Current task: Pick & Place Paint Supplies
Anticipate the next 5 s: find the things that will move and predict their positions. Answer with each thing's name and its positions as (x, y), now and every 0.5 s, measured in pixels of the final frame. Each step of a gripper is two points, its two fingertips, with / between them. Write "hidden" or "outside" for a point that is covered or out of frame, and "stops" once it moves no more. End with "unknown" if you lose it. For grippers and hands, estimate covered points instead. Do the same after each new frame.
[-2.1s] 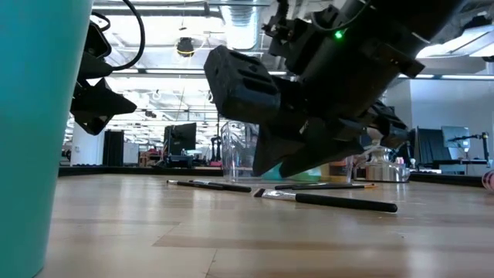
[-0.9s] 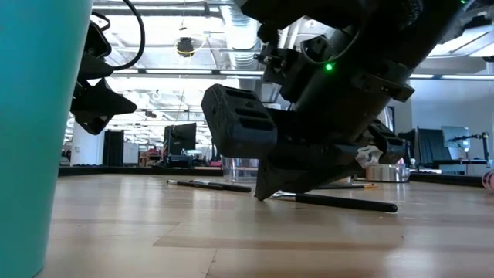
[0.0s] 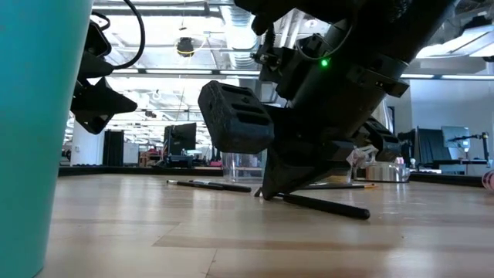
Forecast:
black brush with angled dark bristles: (313, 203) (317, 193) (322, 183) (318, 165) hidden hidden hidden hidden hidden hidden hidden
robot's right gripper: (277, 209)/(279, 209) (277, 189)/(277, 189) (279, 164)/(279, 164) (274, 121)/(274, 121) outside outside outside outside outside outside outside

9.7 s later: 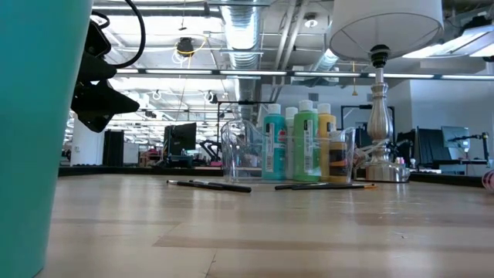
robot's left gripper: (137, 93)/(123, 74) (137, 93)/(123, 74) (137, 93)/(123, 74) (137, 93)/(123, 74) (137, 93)/(124, 74) (137, 94)/(124, 74) (137, 94)/(124, 74) (137, 94)/(124, 74) (127, 90)/(111, 68) (149, 93)/(139, 75) (162, 97)/(153, 81)

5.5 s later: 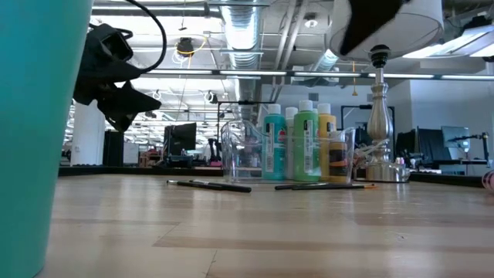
clear bin of paint bottles: (288, 153) (288, 153) (289, 153) (292, 153) (293, 153) (294, 153) (294, 153) (295, 153) stops
robot's left gripper: (160, 94)/(149, 76) (189, 93)/(186, 80) (256, 138)/(259, 132) (281, 123)/(287, 116) (276, 132)/(283, 125) (269, 140)/(278, 135) (264, 143)/(273, 140) (277, 144)/(288, 139) (305, 160)/(321, 160) (303, 151)/(322, 154) (301, 152)/(324, 153)
robot's right gripper: (339, 53)/(339, 52) (330, 78)/(330, 78) (329, 82)/(330, 82) (348, 45)/(348, 45) (348, 45)/(349, 46) (348, 46)/(349, 46) (348, 46)/(349, 46) (348, 46)/(349, 46) (355, 40)/(356, 41) (359, 50)/(360, 51) (359, 49)/(360, 50)

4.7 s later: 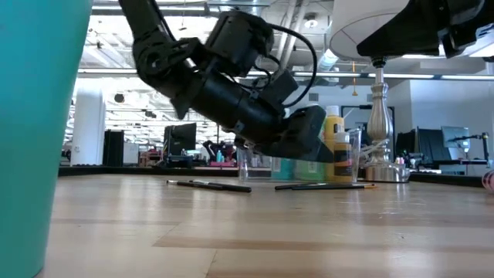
short black brush with silver ferrule: (307, 186) (307, 186) (307, 186) (310, 186) (311, 186) (313, 187) (316, 188) (321, 189) (328, 189) (333, 189) (334, 189)
long black brush with orange bristles: (334, 187) (334, 187) (334, 187) (334, 187) (334, 187) (334, 187) (340, 188) (347, 189) (354, 190) stops
long black brush with white lettering: (337, 185) (337, 185) (337, 185) (337, 185) (337, 185) (337, 185) (341, 186) (347, 187) (353, 188) stops
robot's left gripper: (303, 150)/(323, 152) (309, 166)/(333, 168) (319, 178)/(344, 183) (311, 173)/(335, 180) (310, 178)/(335, 183) (325, 186)/(345, 189) (331, 191)/(348, 195) (330, 201)/(343, 206) (337, 190)/(349, 192) (343, 184)/(354, 186) (343, 192)/(354, 194)

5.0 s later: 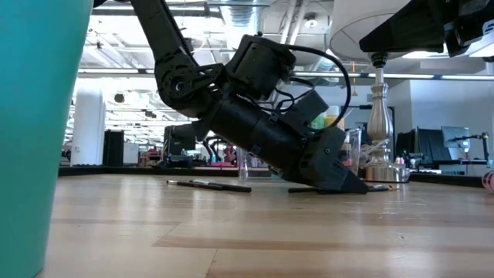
short black brush with silver ferrule: (334, 189) (337, 190) (338, 191) (340, 193) (341, 194) (342, 197) (343, 200) (343, 202) (339, 199) (333, 197) (326, 194)
long black brush with orange bristles: (357, 190) (357, 191) (376, 193) (395, 195) (409, 198) (419, 203) (427, 207) stops
long black brush with white lettering: (357, 188) (357, 188) (378, 191) (399, 193) (417, 196) (431, 200) (441, 203) stops
robot's left gripper: (343, 192)/(354, 194) (344, 198)/(353, 201) (350, 201)/(358, 205) (359, 205)/(362, 207) (361, 215)/(362, 217) (362, 225)/(362, 227) (362, 240)/(360, 242) (363, 223)/(365, 228) (278, 120)/(277, 118) (236, 22)/(228, 3) (221, 7)/outside
robot's right gripper: (362, 45)/(363, 45) (362, 44)/(363, 45) (362, 44)/(363, 45) (362, 44)/(363, 45) (362, 44)/(363, 45) (362, 44)/(363, 45) (362, 44)/(363, 45) (362, 44)/(363, 45) (364, 43)/(365, 44) (354, 57)/(355, 58) (334, 138)/(342, 138)

